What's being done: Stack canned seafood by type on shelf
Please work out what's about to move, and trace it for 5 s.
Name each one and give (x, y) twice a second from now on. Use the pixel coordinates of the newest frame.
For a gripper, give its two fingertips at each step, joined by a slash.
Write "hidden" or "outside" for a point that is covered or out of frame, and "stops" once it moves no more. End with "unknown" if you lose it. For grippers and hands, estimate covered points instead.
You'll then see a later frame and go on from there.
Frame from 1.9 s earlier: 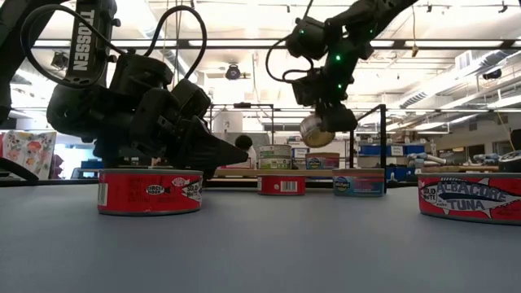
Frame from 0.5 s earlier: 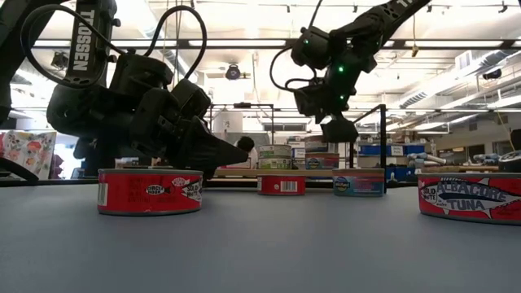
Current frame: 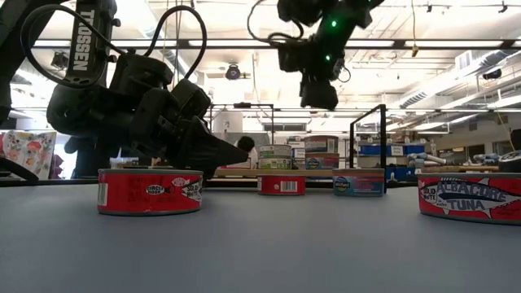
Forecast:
robot's left gripper: (245, 156)/(245, 156) (245, 156)/(245, 156) (245, 156)/(245, 155) (245, 155)/(245, 155) (245, 158)/(245, 158) (243, 151)/(243, 150) (225, 122)/(225, 122) (189, 89)/(188, 89) (120, 63)/(115, 60) (116, 120)/(91, 117) (118, 178)/(95, 182)
robot's right gripper: (302, 106)/(301, 96) (276, 105)/(276, 104) (259, 108)/(259, 108) (256, 118)/(257, 118) (262, 102)/(262, 102) (288, 94)/(288, 94) (305, 59)/(305, 59) (306, 62)/(306, 62) (307, 67)/(307, 67) stops

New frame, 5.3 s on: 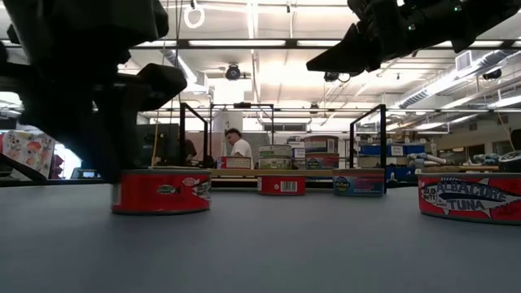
red tuna can: (161, 191) (158, 189) (172, 168) (190, 136) (193, 147) (204, 160) stops
robot's left gripper: (132, 184)/(117, 188) (130, 170)/(129, 170) (165, 124)/(165, 124) (188, 81)/(188, 81) (203, 65)/(203, 65) (197, 129)/(197, 128) (193, 112)/(189, 99) (210, 91)/(218, 47) (206, 117)/(218, 74) (205, 128)/(216, 91) (206, 146)/(211, 119)

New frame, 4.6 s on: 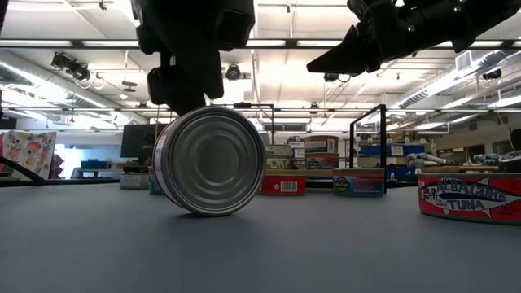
red tuna can: (209, 161) (208, 161) (213, 147) (235, 91) (235, 112) (233, 143) (234, 149) stops
robot's left gripper: (207, 133)/(217, 97) (208, 145)/(211, 120) (211, 130)/(208, 120) (232, 78)/(233, 85) (236, 104)/(238, 111) (234, 136)/(235, 143) (235, 139)/(236, 145) (232, 143)/(233, 152) (232, 136)/(234, 145) (259, 106)/(263, 111) (277, 89)/(279, 90)
robot's right gripper: (307, 69)/(307, 69) (308, 70)/(307, 70) (308, 70)/(308, 70) (308, 70)/(308, 70) (307, 70)/(307, 70) (307, 71)/(307, 71) (307, 72)/(307, 72) (307, 72)/(307, 72) (307, 72)/(307, 72) (309, 77)/(309, 77) (310, 79)/(310, 80)

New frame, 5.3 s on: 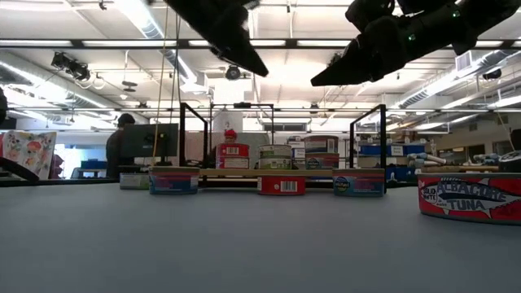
green and white tuna can: hidden hidden hidden hidden hidden hidden (27, 195) (27, 195) (37, 195) (129, 191) (166, 190)
robot's left gripper: (266, 74)/(267, 73) (192, 54)/(189, 51) (22, 39)/(9, 30) outside outside outside (88, 167)/(88, 167) (56, 143)/(47, 141) (45, 171)/(44, 171) (154, 168)/(154, 168) (209, 162)/(209, 162)

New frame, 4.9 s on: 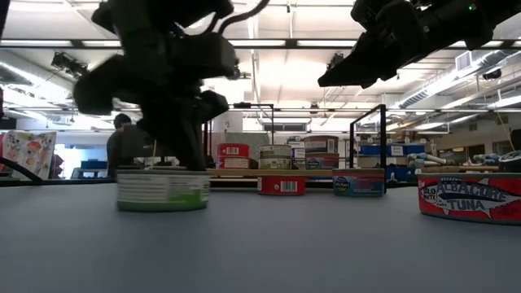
green and white tuna can: (163, 190) (176, 190) (179, 190) (179, 190) (179, 190) (179, 190) (179, 190) (179, 190) (179, 190) (177, 190) (179, 182)
robot's left gripper: (201, 173)/(201, 173) (176, 146)/(176, 146) (164, 121)/(164, 121) (130, 127)/(130, 127) (138, 117)/(138, 117) (150, 121)/(149, 121) (168, 155)/(167, 155) (153, 163)/(139, 163) (146, 171)/(130, 174) (142, 183)/(136, 185) (156, 153)/(156, 153)
robot's right gripper: (319, 83)/(319, 83) (321, 88)/(321, 89) (306, 115)/(306, 115) (289, 124)/(289, 125) (291, 127)/(290, 127) (291, 127)/(291, 127) (292, 129)/(292, 129) stops

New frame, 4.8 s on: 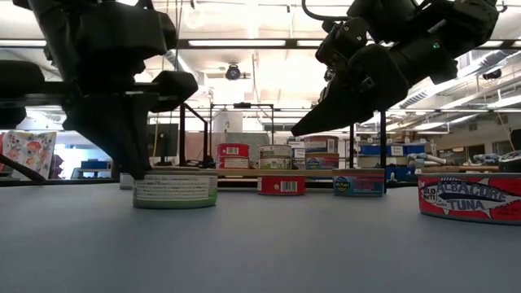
green and white tuna can: (175, 190) (184, 170) (196, 164) (211, 163) (215, 165) (223, 179) (229, 189) stops
robot's left gripper: (140, 178)/(140, 178) (169, 140)/(169, 140) (193, 123)/(193, 123) (216, 124)/(216, 124) (223, 138)/(223, 138) (226, 120)/(226, 120) (229, 127)/(229, 127) (234, 135)/(234, 135) (236, 109)/(236, 109) (239, 99)/(239, 99) (239, 102)/(239, 102)
robot's right gripper: (293, 131)/(293, 132) (293, 132)/(293, 132) (294, 133)/(294, 133) (296, 141)/(296, 142) (298, 144)/(298, 145) (299, 146)/(299, 147) (292, 127)/(291, 131) (276, 84)/(275, 85) (266, 66)/(266, 70) (235, 111)/(235, 114) (253, 191)/(250, 189)

